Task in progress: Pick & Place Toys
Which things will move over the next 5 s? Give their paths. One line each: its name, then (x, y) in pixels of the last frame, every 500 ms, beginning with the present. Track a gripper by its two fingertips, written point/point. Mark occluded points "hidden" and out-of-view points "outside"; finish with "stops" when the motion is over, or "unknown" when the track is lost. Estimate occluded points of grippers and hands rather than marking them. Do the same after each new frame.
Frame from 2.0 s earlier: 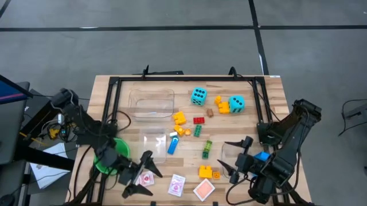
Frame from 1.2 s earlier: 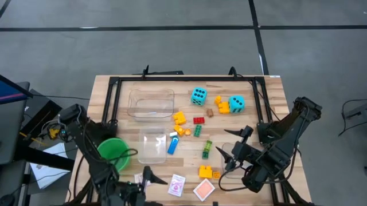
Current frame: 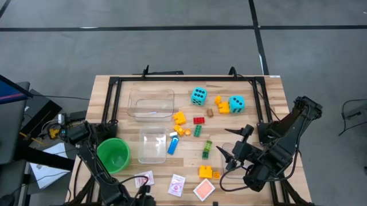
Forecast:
robot's left gripper: outside (153, 203)/(153, 203) (152, 196)/(152, 196) (146, 188)/(146, 188) (144, 187)/(144, 187) (144, 187)/(144, 187) (145, 186)/(145, 186) (146, 190)/(146, 190) (145, 185)/(145, 185) stops

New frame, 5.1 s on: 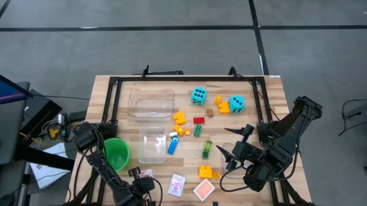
robot's left gripper: (144, 184)/(144, 184) (146, 186)/(146, 186) (147, 190)/(147, 190) (149, 181)/(149, 181) (150, 180)/(150, 180) (146, 180)/(146, 180) (148, 179)/(148, 179) (147, 183)/(147, 183) (140, 188)/(140, 188) (143, 200)/(143, 201) (155, 189)/(152, 202)

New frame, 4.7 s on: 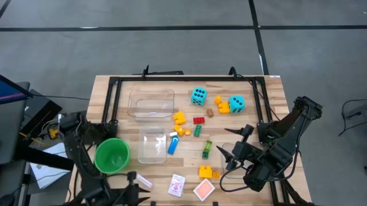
pink playing card box: (144, 181) (144, 181) (144, 181) (144, 181) (148, 168) (154, 146) (156, 139) (153, 138) (153, 136) stops
robot's left gripper: (150, 192)/(150, 197) (154, 190)/(149, 204) (150, 183)/(147, 194) (146, 178)/(143, 187) (147, 180)/(146, 183) (158, 155)/(158, 158) (158, 140)/(158, 142) (153, 140)/(152, 142) (154, 137)/(153, 139) stops

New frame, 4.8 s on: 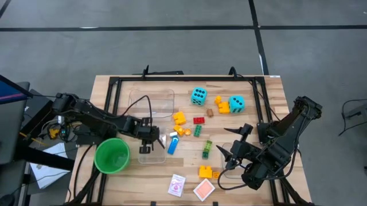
robot's left gripper: (154, 137)/(154, 139) (154, 135)/(154, 138) (154, 134)/(154, 139) (154, 134)/(154, 140) (154, 134)/(153, 140) (154, 134)/(153, 138) (153, 135)/(153, 139) (154, 133)/(153, 137) (154, 132)/(153, 138) (154, 129)/(154, 139) (155, 128)/(155, 138)

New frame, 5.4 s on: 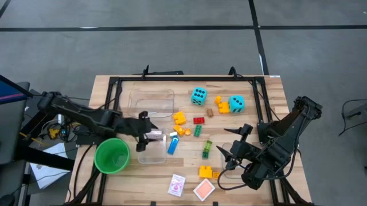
robot's left gripper: (159, 129)/(158, 140) (161, 139)/(158, 152) (172, 163)/(163, 182) (182, 180)/(173, 198) (184, 180)/(177, 197) (180, 174)/(181, 191) (173, 183)/(177, 198) (172, 186)/(175, 197) (173, 191)/(173, 192) outside (162, 204)/(162, 204)

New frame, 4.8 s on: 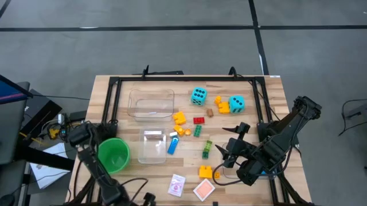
pink and blue playing card box: (177, 185) (177, 185) (177, 185) (177, 185) (177, 185) (176, 185) (175, 186) (174, 187) (173, 187) (170, 186) (169, 186)
robot's left gripper: outside (169, 191)/(169, 191) (171, 188)/(171, 188) (171, 188)/(171, 188) (171, 188)/(171, 188) (169, 189)/(169, 189) (167, 189)/(167, 189) (166, 190)/(166, 190) (165, 190)/(165, 190) (162, 189)/(162, 189) (162, 188)/(162, 188)

